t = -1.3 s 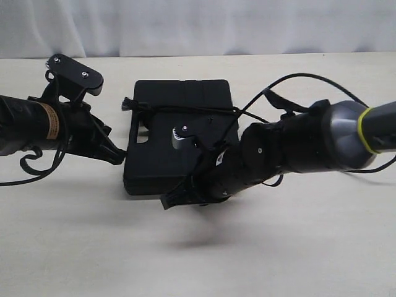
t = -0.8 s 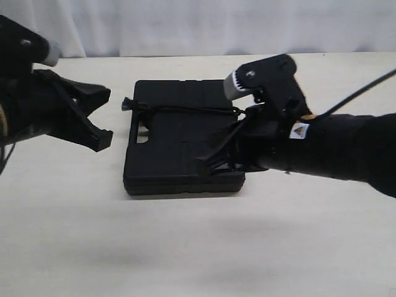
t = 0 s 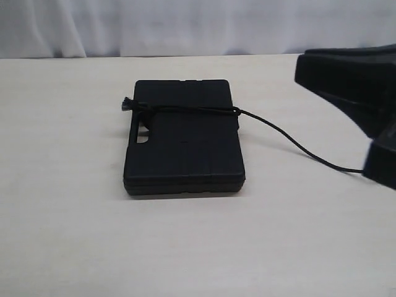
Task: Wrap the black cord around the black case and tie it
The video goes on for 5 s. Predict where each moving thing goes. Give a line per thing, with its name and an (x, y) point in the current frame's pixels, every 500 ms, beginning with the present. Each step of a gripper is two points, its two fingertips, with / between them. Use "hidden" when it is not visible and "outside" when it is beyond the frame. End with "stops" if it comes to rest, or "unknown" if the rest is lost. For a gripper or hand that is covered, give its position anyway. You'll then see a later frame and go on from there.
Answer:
robot's right gripper: (297, 64)/(300, 62) (358, 47)/(361, 45) (362, 45)/(365, 43) (363, 46)/(365, 44) (363, 46)/(365, 44) (363, 46)/(365, 44) (363, 46)/(365, 44) (363, 46)/(365, 44) (363, 46)/(365, 44) (364, 45)/(366, 43) (368, 44)/(370, 42)

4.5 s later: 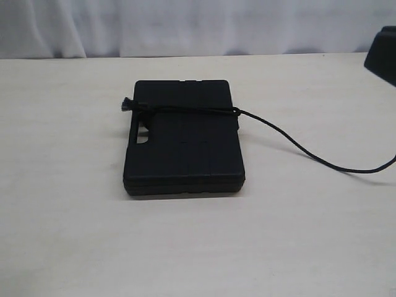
robot's right gripper: (364, 45)/(366, 43) (368, 44)/(370, 42) (377, 72)/(379, 69) outside outside outside outside outside stops

